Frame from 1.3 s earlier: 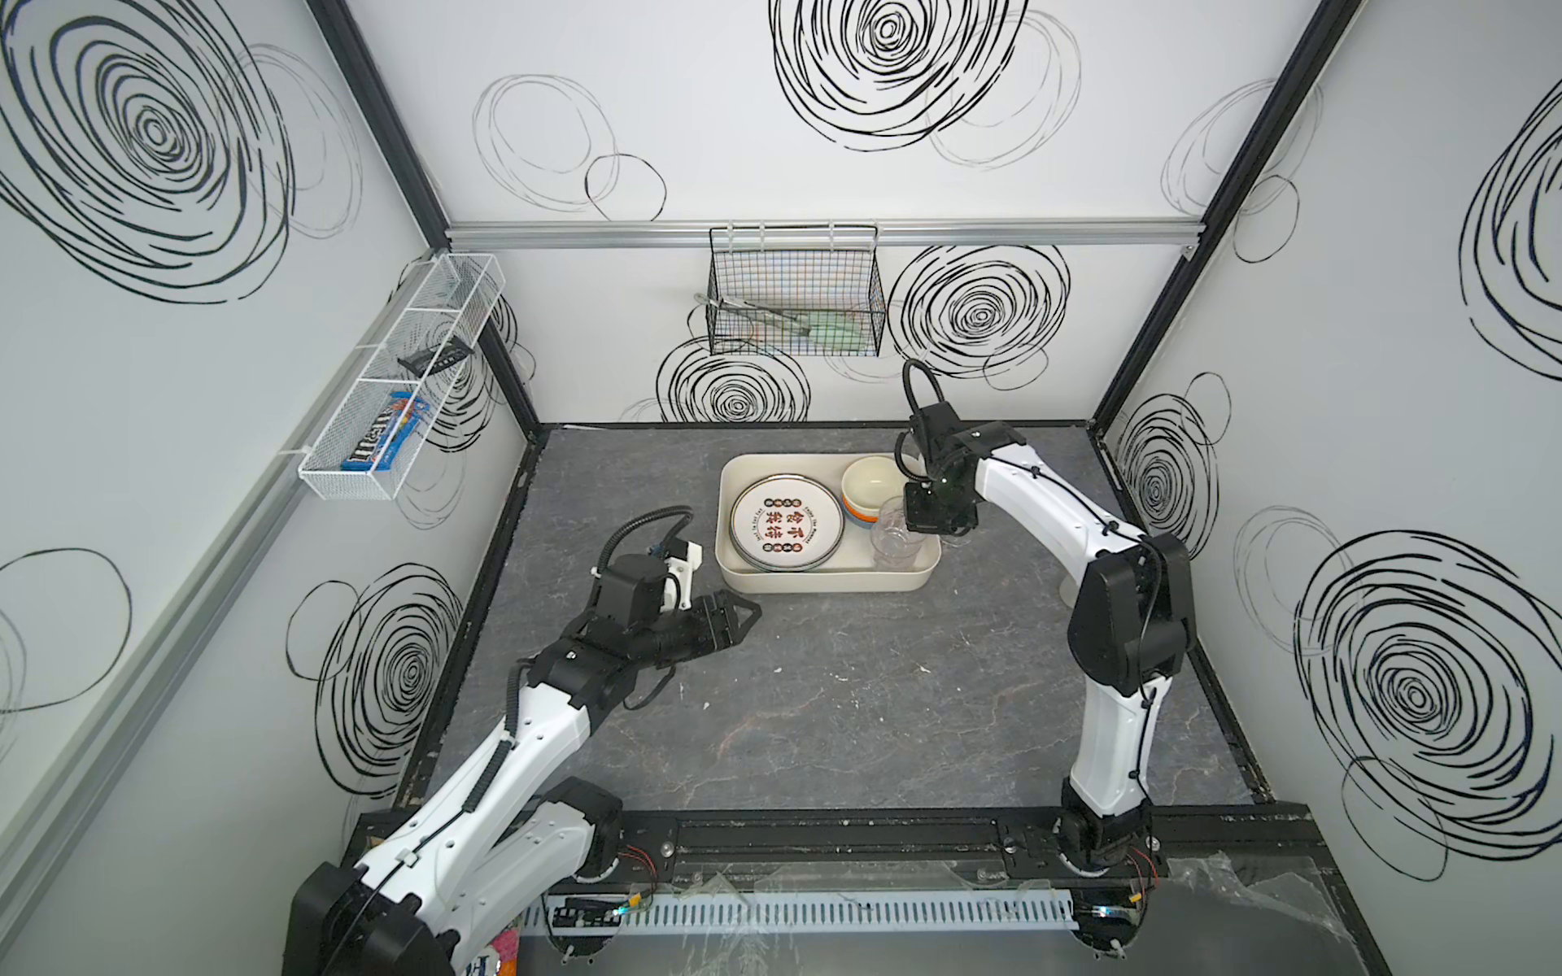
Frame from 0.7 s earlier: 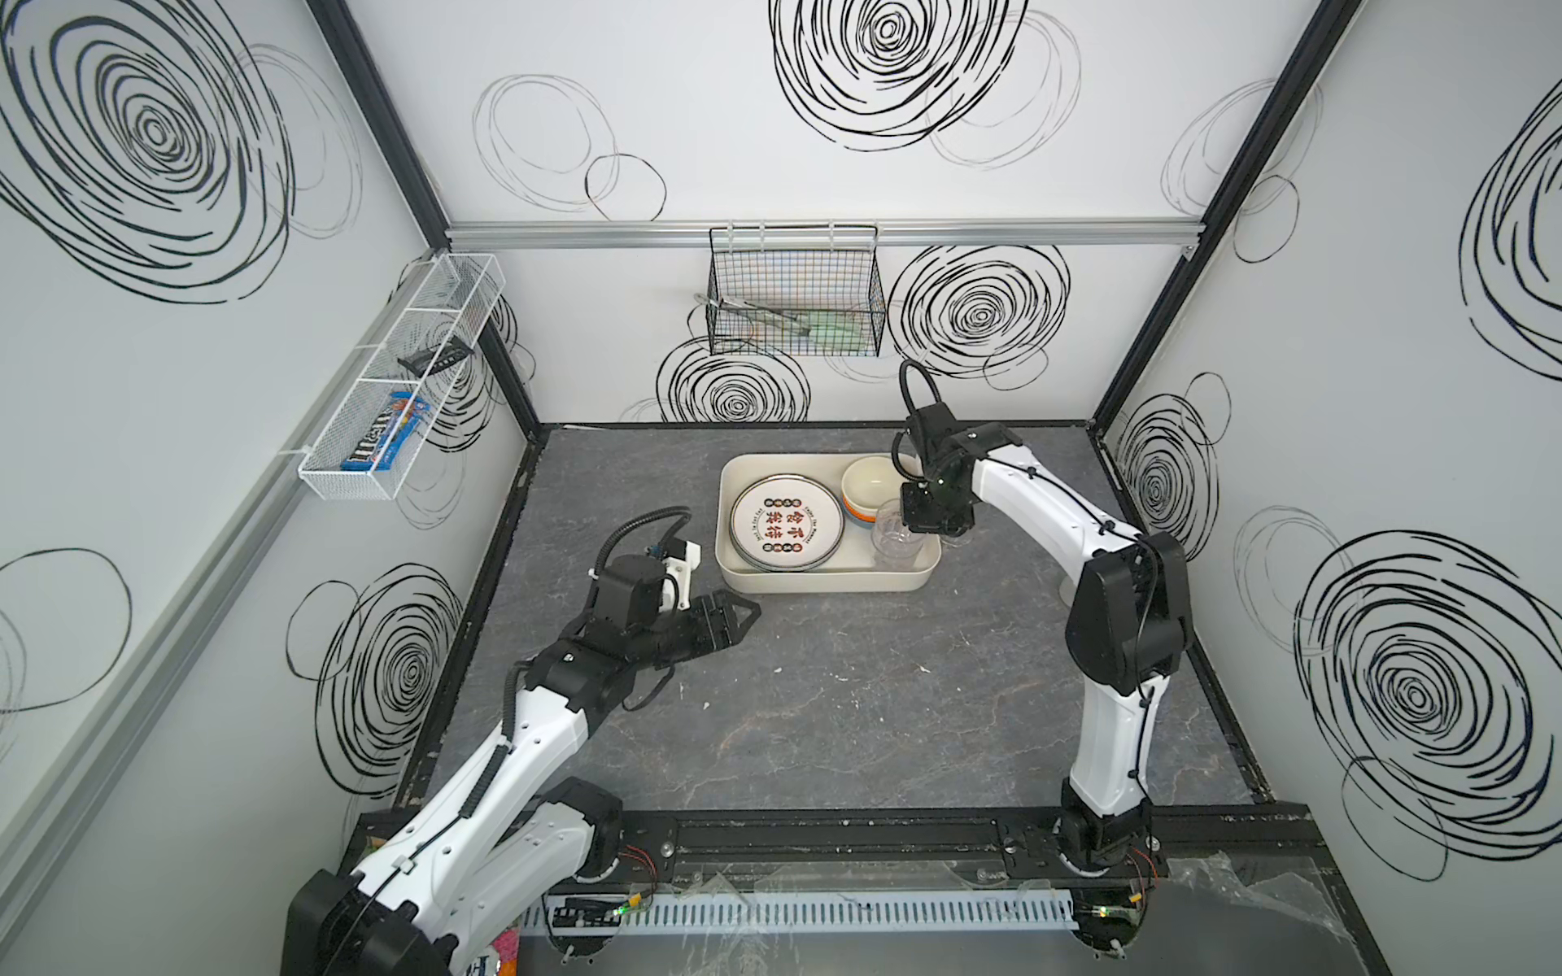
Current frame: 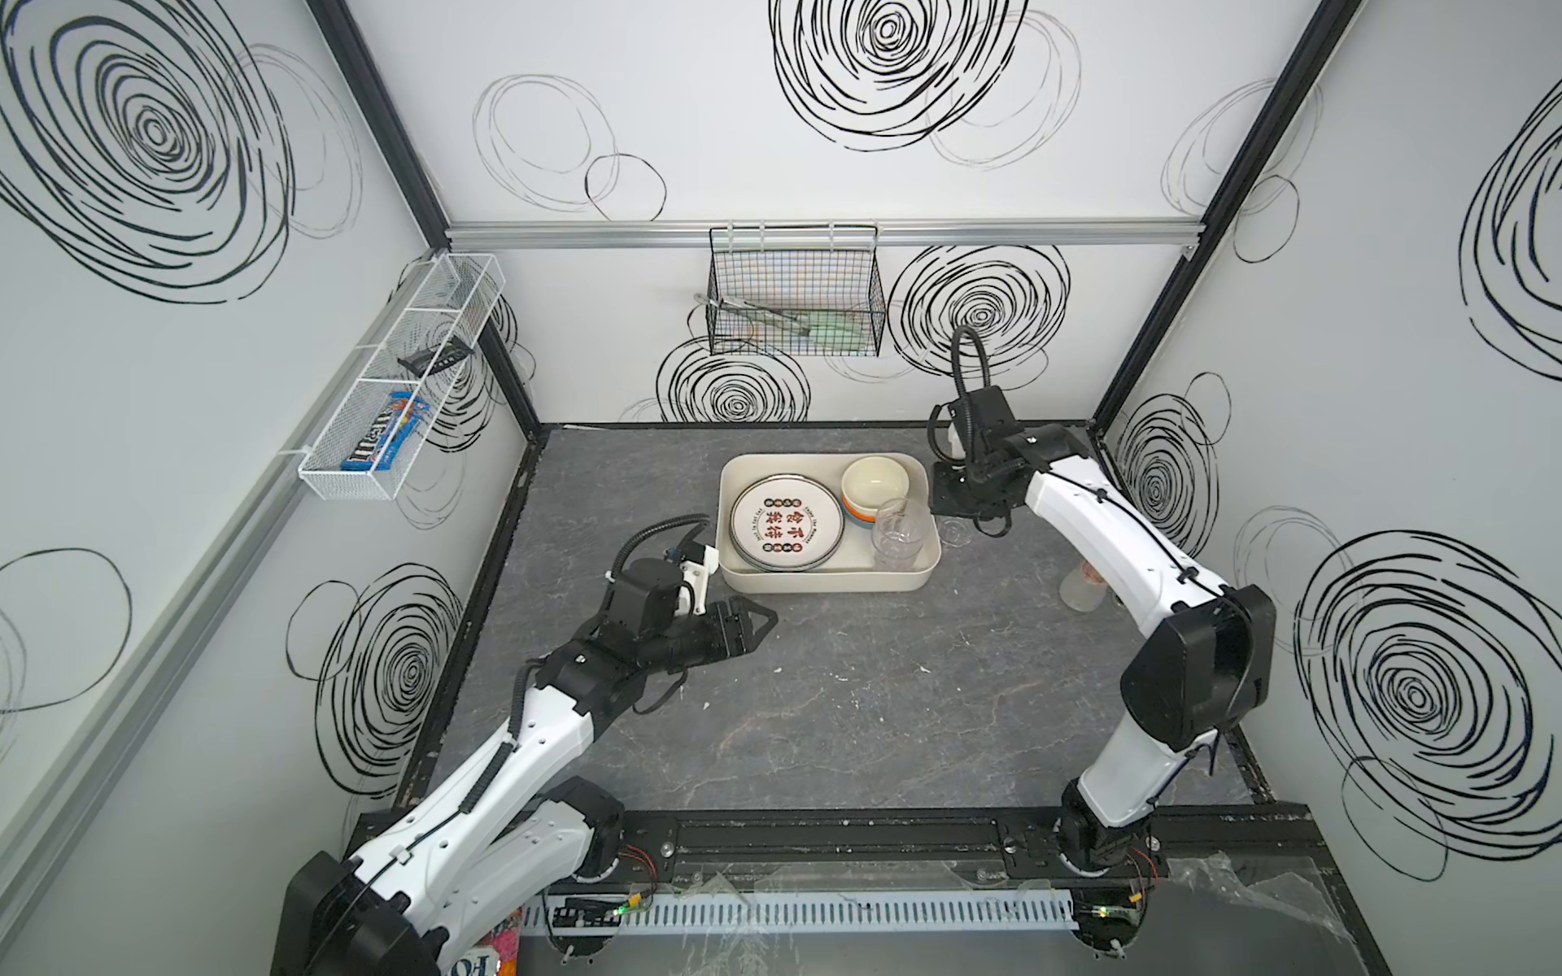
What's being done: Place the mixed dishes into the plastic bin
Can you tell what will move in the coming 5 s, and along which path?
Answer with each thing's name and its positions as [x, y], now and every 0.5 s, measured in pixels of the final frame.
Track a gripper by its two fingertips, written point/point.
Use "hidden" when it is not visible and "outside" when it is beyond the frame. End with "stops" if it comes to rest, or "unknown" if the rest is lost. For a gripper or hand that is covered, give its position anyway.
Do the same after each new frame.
clear drinking glass: [962, 520] [962, 520] [962, 520] [962, 520] [962, 520] [962, 520] [968, 512] [956, 498] [935, 484] [917, 488] [910, 498]
robot's left gripper: [747, 626]/[778, 618] [783, 626]/[816, 623] [796, 629]/[831, 629] [793, 627]/[828, 627] [792, 627]/[827, 627] [792, 627]/[827, 627] [790, 630]/[825, 629] stops
robot's right gripper: [932, 501]/[957, 505] [976, 499]/[1002, 508] [977, 508]/[1002, 521] [971, 502]/[991, 513] [974, 511]/[984, 517] [982, 519]/[986, 521] [998, 521]/[1002, 523] [999, 501]/[1002, 502] [969, 481]/[973, 482] [940, 492]/[944, 492] [939, 498]/[942, 499]

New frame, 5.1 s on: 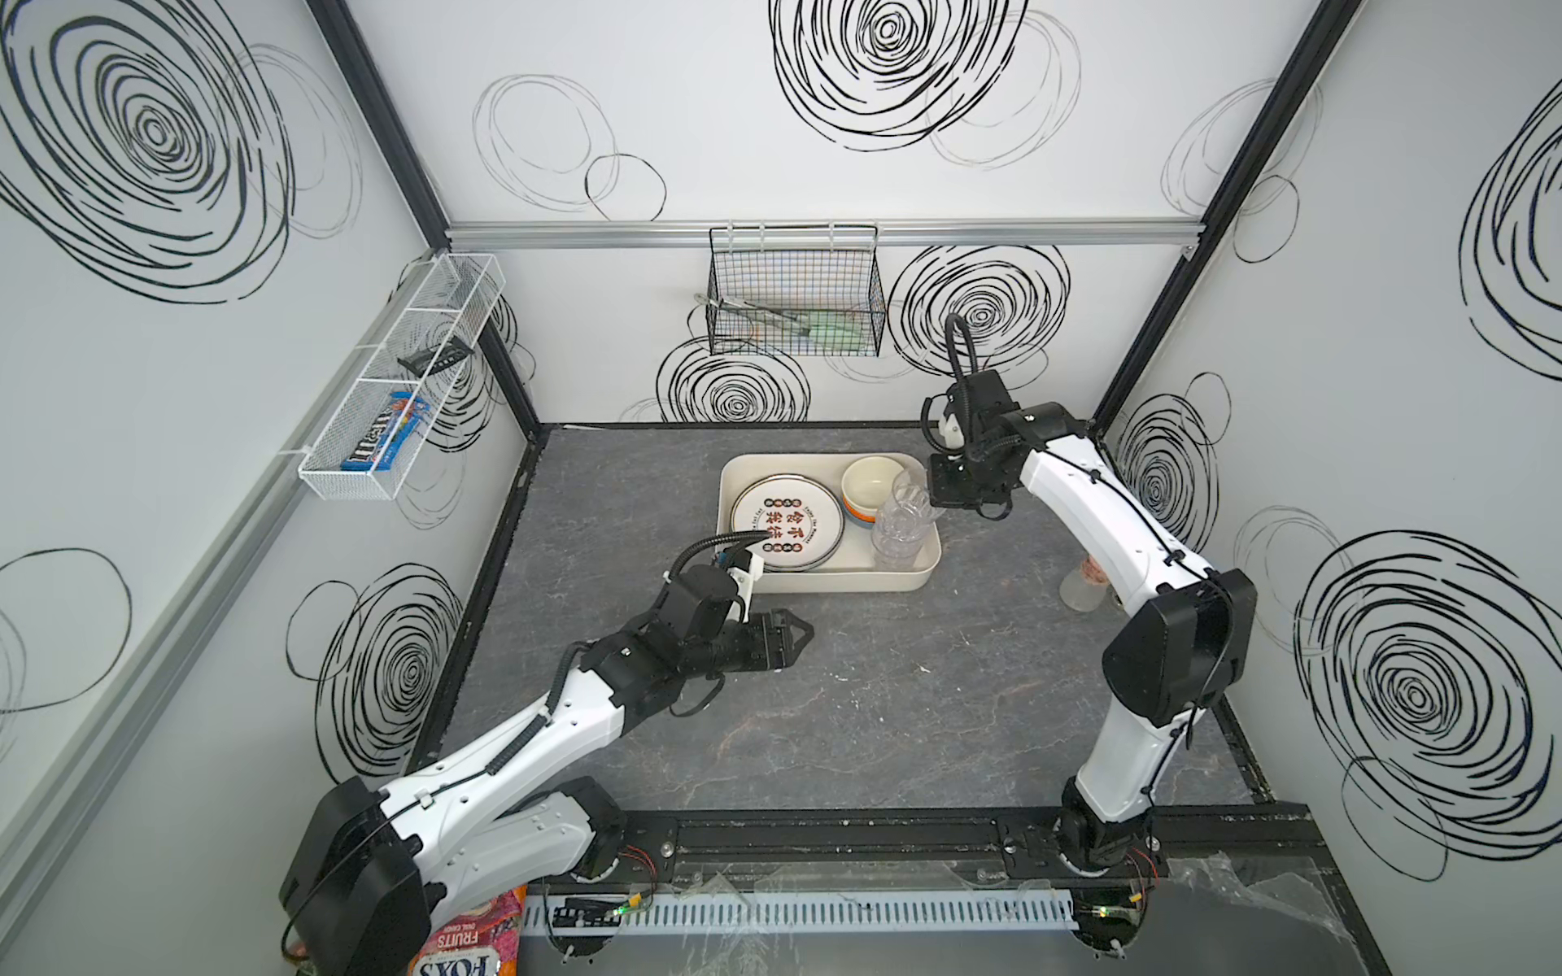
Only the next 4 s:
robot's left gripper: [780, 632]/[815, 630] [779, 631]/[814, 629] [774, 627]/[808, 625] [733, 606]/[772, 598] [655, 541]/[711, 528] [576, 564]/[639, 548] [589, 556]/[648, 545] [592, 555]/[651, 547] unknown
robot's right gripper: [936, 499]/[940, 499] [929, 508]/[933, 508] [919, 500]/[941, 501] [952, 480]/[993, 487] [984, 479]/[1041, 497] [1022, 529]/[1084, 547] [1029, 530]/[1089, 549] [1011, 558]/[1068, 566] unknown

